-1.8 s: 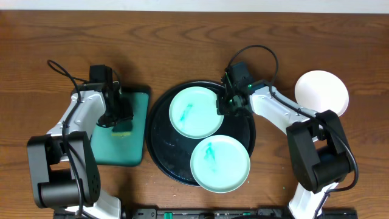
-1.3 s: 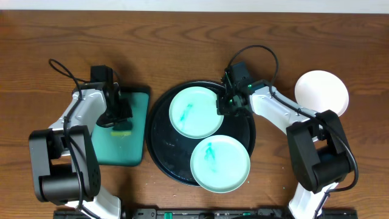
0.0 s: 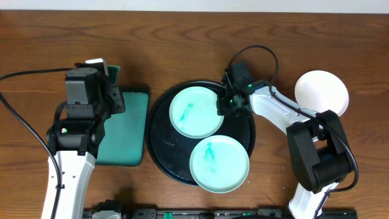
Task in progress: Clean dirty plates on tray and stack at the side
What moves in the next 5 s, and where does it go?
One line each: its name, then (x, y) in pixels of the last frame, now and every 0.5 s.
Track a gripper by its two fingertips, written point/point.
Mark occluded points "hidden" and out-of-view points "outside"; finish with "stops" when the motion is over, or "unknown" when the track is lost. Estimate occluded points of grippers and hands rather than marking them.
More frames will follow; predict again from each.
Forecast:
mint green plate: (196, 113) (196, 113) (195, 113) (190, 115) (185, 119) (181, 123) (181, 123) (178, 127) (173, 130) stops
green and yellow sponge: (108, 74) (109, 76) (115, 89) (130, 115) (146, 118) (163, 122) (180, 124) (186, 130) (171, 135) (161, 136) (157, 135)
robot's left gripper: (109, 89)/(110, 89) (109, 88)/(110, 88) (114, 101)/(115, 101) (131, 108)/(132, 107) (156, 112)/(157, 112) (167, 119)/(168, 119) (198, 122)/(199, 122) (183, 129)/(184, 129) (166, 130)/(167, 130) (155, 132)/(156, 132) (160, 130)/(161, 130)
robot's right gripper: (221, 109)/(221, 109) (221, 109)/(221, 109) (221, 109)/(221, 109) (210, 114)/(210, 114) (202, 119)/(202, 119) (203, 119)/(203, 119) (205, 119)/(205, 119) (201, 120)/(201, 120) (199, 121)/(199, 121) stops

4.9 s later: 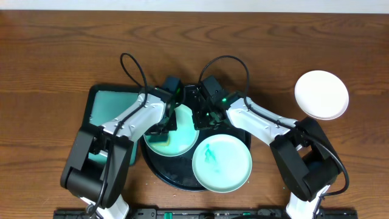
mint green plate: (171, 130) (172, 129) (172, 129) (172, 128) (172, 128) (173, 128) (174, 126) (177, 121) (176, 122) stops
green and yellow sponge: (160, 136) (144, 130) (128, 124) (122, 126) (123, 128) stops
robot's left gripper: (159, 131)/(160, 131) (168, 123)/(169, 123) (131, 115)/(132, 114) (118, 119)/(119, 118) (118, 122)/(124, 120) (105, 125)/(127, 115) (103, 129)/(126, 117) stops
robot's right gripper: (197, 122)/(197, 122) (198, 122)/(198, 122) (199, 122)/(199, 122) (199, 122)/(199, 122) (199, 122)/(199, 122) (198, 121)/(198, 121) (201, 117)/(201, 117) (199, 115)/(209, 117) (193, 116)/(200, 116) stops

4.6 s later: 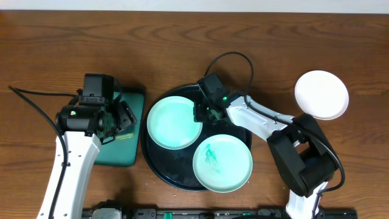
mint green plate: (174, 123) (173, 124) (178, 111) (189, 96) (214, 89) (223, 93) (219, 96) (222, 95) (223, 95) (224, 89) (227, 79)
robot's right gripper: (198, 115)/(198, 115) (197, 120)/(197, 120) (202, 109)/(202, 109) (212, 94)/(212, 94) (243, 83)/(243, 83) (249, 84)/(249, 84) (230, 89)/(230, 89) (229, 90)/(229, 90) (229, 90)/(229, 90) (220, 92)/(220, 92) (215, 97)/(215, 97)

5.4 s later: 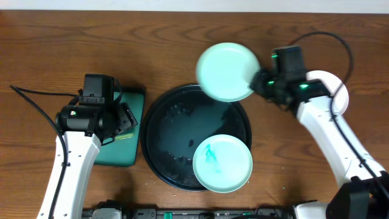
mint green plate: (229, 72) (264, 82) (299, 92) (326, 99) (322, 95) stops
robot's right gripper: (257, 83)/(257, 83) (335, 101)/(335, 101) (348, 120)/(348, 120) (336, 111)/(342, 122) (330, 107)/(332, 110) (307, 80)/(311, 83) (247, 105)/(256, 106) (245, 141)/(259, 144) (244, 159)/(259, 162) (243, 161)/(252, 164) (240, 159)/(243, 160)

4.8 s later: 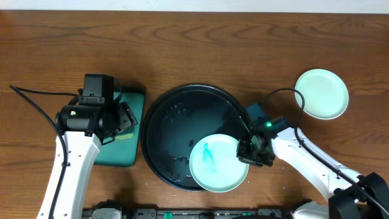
mint green plate: (219, 163) (214, 165) (213, 165) (214, 164) (214, 164) (213, 163) (208, 153) (207, 134) (210, 127) stops
robot's left gripper: (104, 130)/(128, 118) (104, 130)/(128, 118) (104, 130)/(128, 118) (104, 131)/(128, 119) (104, 131)/(128, 119) (104, 131)/(128, 119) (104, 131)/(128, 119) (105, 129)/(127, 119) (111, 121)/(125, 115) (111, 125)/(123, 119) (122, 120)/(124, 120)
robot's right gripper: (242, 160)/(247, 161) (233, 149)/(239, 151) (242, 159)/(246, 161) (235, 166)/(244, 170) (230, 169)/(240, 175) (236, 171)/(240, 174) (237, 169)/(237, 169) (232, 143)/(232, 143) (234, 134)/(234, 134) stops

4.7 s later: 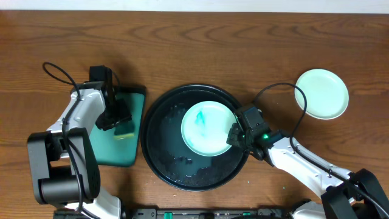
mint green plate: (209, 128) (209, 129) (209, 129) (209, 129) (209, 129) (208, 130) (205, 134) (197, 141) stops
green and yellow sponge: (123, 129) (126, 124) (113, 98) (99, 77) (98, 76) (103, 85) (120, 103) (153, 117) (184, 128) (189, 138) (195, 149)
robot's left gripper: (115, 124)/(127, 119) (124, 120)/(125, 119) (108, 98)/(110, 98) (100, 90)/(102, 89) (100, 90)/(102, 89) (99, 90)/(101, 90) (116, 104)/(118, 103) (156, 113)/(158, 113) (183, 127)/(185, 126) (196, 136)/(198, 135) (208, 157)/(209, 157)
robot's right gripper: (233, 136)/(233, 136) (233, 136)/(233, 136) (234, 136)/(234, 136) (234, 136)/(234, 136) (234, 136)/(234, 136) (234, 136)/(234, 136) (229, 140)/(229, 140) (222, 143)/(222, 143) (222, 143)/(222, 143) (226, 145)/(226, 145) (225, 146)/(225, 146)

